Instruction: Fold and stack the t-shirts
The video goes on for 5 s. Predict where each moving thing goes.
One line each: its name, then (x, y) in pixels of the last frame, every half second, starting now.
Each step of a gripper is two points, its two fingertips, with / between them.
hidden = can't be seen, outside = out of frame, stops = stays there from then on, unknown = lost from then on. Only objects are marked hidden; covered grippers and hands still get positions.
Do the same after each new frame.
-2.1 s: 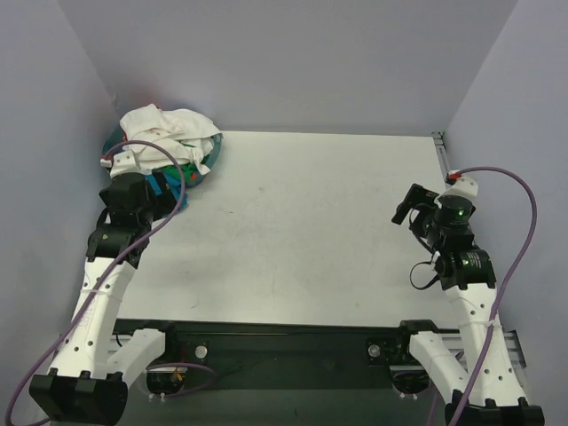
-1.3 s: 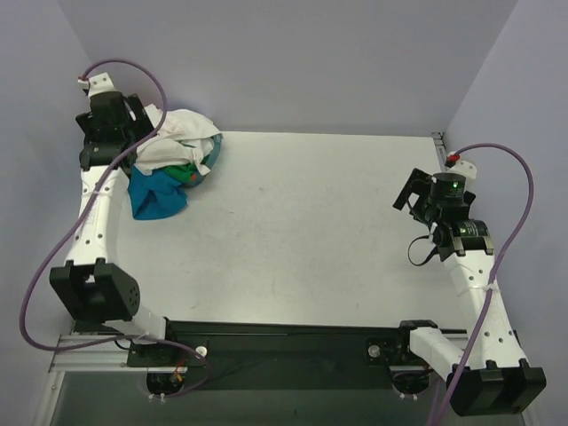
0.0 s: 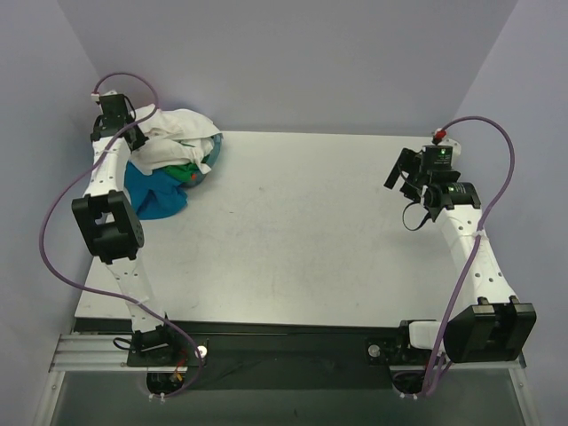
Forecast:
white t-shirt with red print: (169, 138) (171, 130) (215, 121) (270, 128) (285, 166) (293, 185) (293, 185) (293, 186) (296, 187) (292, 191) (289, 193)
robot's left gripper: (139, 144)/(139, 144) (134, 114)/(134, 114) (207, 49)/(207, 49) (262, 27)/(262, 27) (217, 179)/(228, 171) (265, 206)/(278, 205) (277, 222)/(289, 221) (279, 216)/(289, 214) (275, 210)/(275, 210) (242, 207)/(242, 207) (221, 211)/(231, 208)
robot's right gripper: (391, 181)/(424, 196) (391, 176)/(424, 190) (390, 172)/(423, 186) (390, 171)/(422, 187) (373, 204)/(403, 217) (348, 218)/(375, 228) (338, 207)/(362, 217) (331, 208)/(352, 216) (339, 209)/(341, 210) (360, 197)/(363, 198) (359, 198)/(362, 200)

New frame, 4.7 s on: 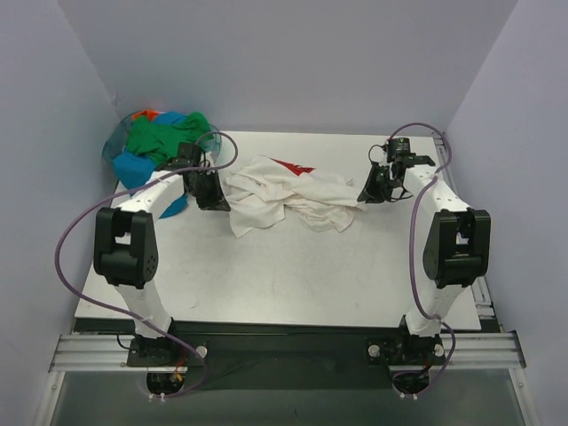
white t-shirt with red print: (289, 193) (289, 193) (289, 193) (289, 193) (287, 192) (285, 191) (288, 189) (292, 179) (301, 198) (308, 213) (308, 213)
robot's left gripper: (230, 209)/(230, 209) (219, 219)/(232, 216) (229, 236)/(241, 232) (240, 234)/(240, 234) (220, 217)/(220, 217) (207, 211)/(207, 211) (209, 207)/(209, 207) (171, 126)/(171, 126) (183, 196)/(183, 196) (199, 215)/(199, 215) (199, 219)/(199, 219)
robot's right gripper: (360, 200)/(363, 201) (356, 198)/(364, 201) (354, 199)/(366, 205) (354, 200)/(367, 206) (342, 212)/(359, 216) (334, 228)/(348, 232) (339, 223)/(341, 224) (403, 147)/(406, 149) (393, 231)/(400, 235) (373, 254)/(390, 263) (381, 262)/(392, 269)

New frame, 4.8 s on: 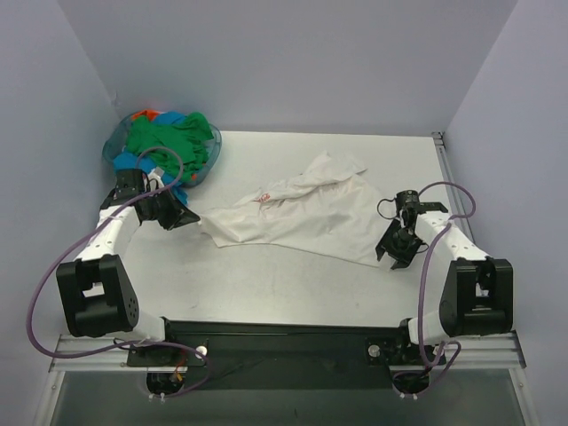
white t-shirt with red print: (308, 213) (308, 213) (308, 212) (306, 202) (303, 186) (298, 216) (294, 247) (295, 213) (297, 175) (304, 173) (319, 209)
robot's left gripper: (199, 218)/(199, 218) (199, 219)/(199, 219) (199, 219)/(199, 219) (211, 189)/(211, 189) (197, 128)/(197, 128) (86, 119)/(86, 119) (196, 78)/(196, 78) (217, 39)/(217, 39) (177, 45)/(177, 45) outside (246, 123)/(255, 116)
robot's right gripper: (380, 259)/(392, 267) (382, 265)/(391, 272) (382, 267)/(384, 269) (392, 225)/(395, 227) (430, 176)/(434, 179) (497, 180)/(502, 182) (436, 150)/(440, 152) (431, 111)/(435, 113) (483, 107)/(488, 109) (494, 99)/(499, 101) (407, 146)/(430, 157)

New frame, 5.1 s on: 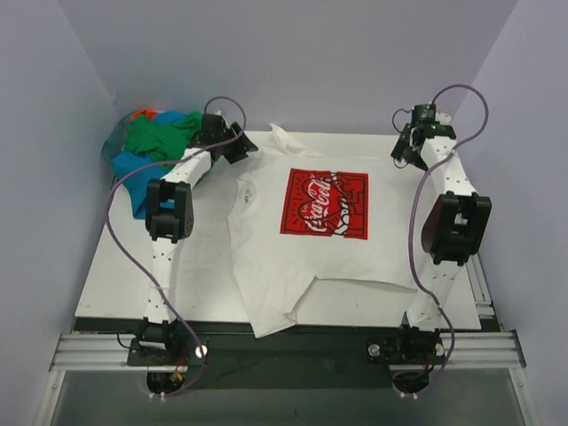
white t-shirt with red print: (323, 219) (331, 216) (337, 214) (336, 213) (329, 209) (325, 204) (323, 201) (323, 201) (323, 197) (323, 192) (324, 191)
robot's left gripper: (247, 155)/(256, 148) (242, 145)/(255, 141) (271, 190)/(284, 188) (268, 214)/(281, 212) (255, 202)/(268, 199) (249, 183)/(262, 181) (245, 187)/(260, 185) (241, 212)/(256, 210) (237, 201)/(251, 198) (242, 182)/(256, 180) (231, 175)/(246, 175)
robot's right gripper: (401, 161)/(426, 172) (388, 191)/(415, 203) (380, 211)/(405, 224) (372, 217)/(395, 229) (356, 222)/(379, 233) (341, 211)/(364, 221) (342, 205)/(365, 215) (347, 231)/(372, 241) (348, 229)/(372, 238) (344, 212)/(367, 220) (342, 208)/(366, 216)

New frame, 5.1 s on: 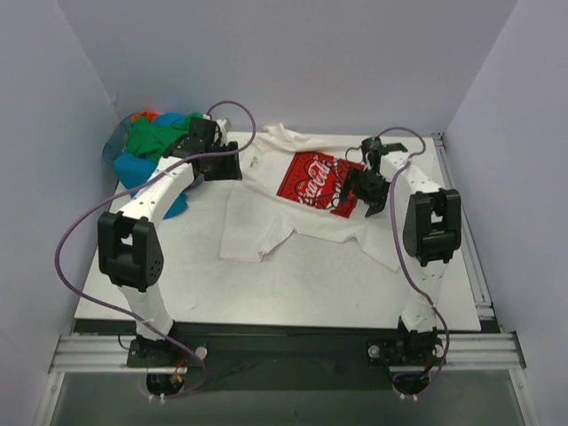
white t-shirt with red print: (324, 191) (326, 191) (326, 191) (326, 191) (326, 191) (326, 191) (326, 191) (325, 194) (322, 202) (318, 214) (318, 216)
robot's left gripper: (227, 178)/(241, 177) (213, 244)/(227, 243) (217, 248)/(225, 247) (222, 254)/(226, 253) (222, 254)/(222, 254) (220, 253)/(220, 253) (220, 253)/(220, 253) (217, 249)/(217, 249) (210, 253)/(210, 253) (202, 270)/(202, 270) (208, 250)/(208, 250)
robot's right gripper: (343, 206)/(366, 215) (348, 212)/(373, 222) (357, 226)/(382, 237) (374, 240)/(398, 256) (391, 264)/(407, 278) (395, 266)/(407, 276) (395, 269)/(403, 275) (396, 273)/(398, 275) (398, 281)/(400, 283) (395, 295)/(398, 297) (398, 294)/(401, 295)

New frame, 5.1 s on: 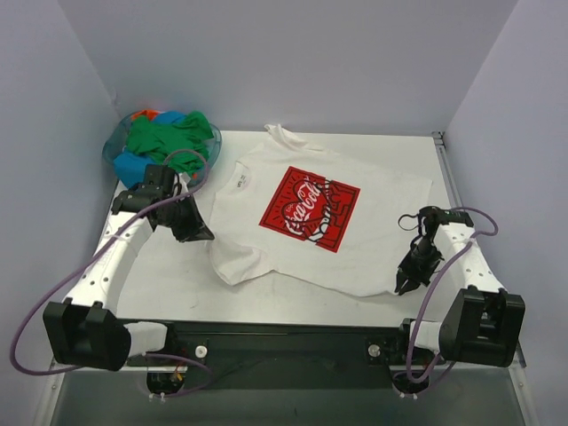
white t-shirt with red print: (319, 216) (320, 211) (325, 202) (327, 200) (327, 198) (327, 198) (327, 198) (326, 206) (319, 226) (315, 233) (315, 233)
robot's left gripper: (213, 237)/(213, 237) (230, 190)/(230, 190) (242, 154)/(242, 154) (247, 146)/(247, 146) (248, 146)/(248, 146) (250, 148)/(260, 141) (246, 200)/(257, 194) (235, 218)/(247, 214) (222, 244)/(236, 240) (235, 245)/(247, 244) (239, 246)/(247, 245)
robot's right gripper: (398, 292)/(400, 293) (399, 268)/(401, 270) (408, 258)/(410, 260) (416, 249)/(418, 251) (416, 243)/(418, 245) (409, 221)/(426, 237) (375, 238)/(392, 253) (372, 253)/(389, 267) (367, 280)/(385, 296) (367, 271)/(386, 286) (366, 269)/(384, 284)

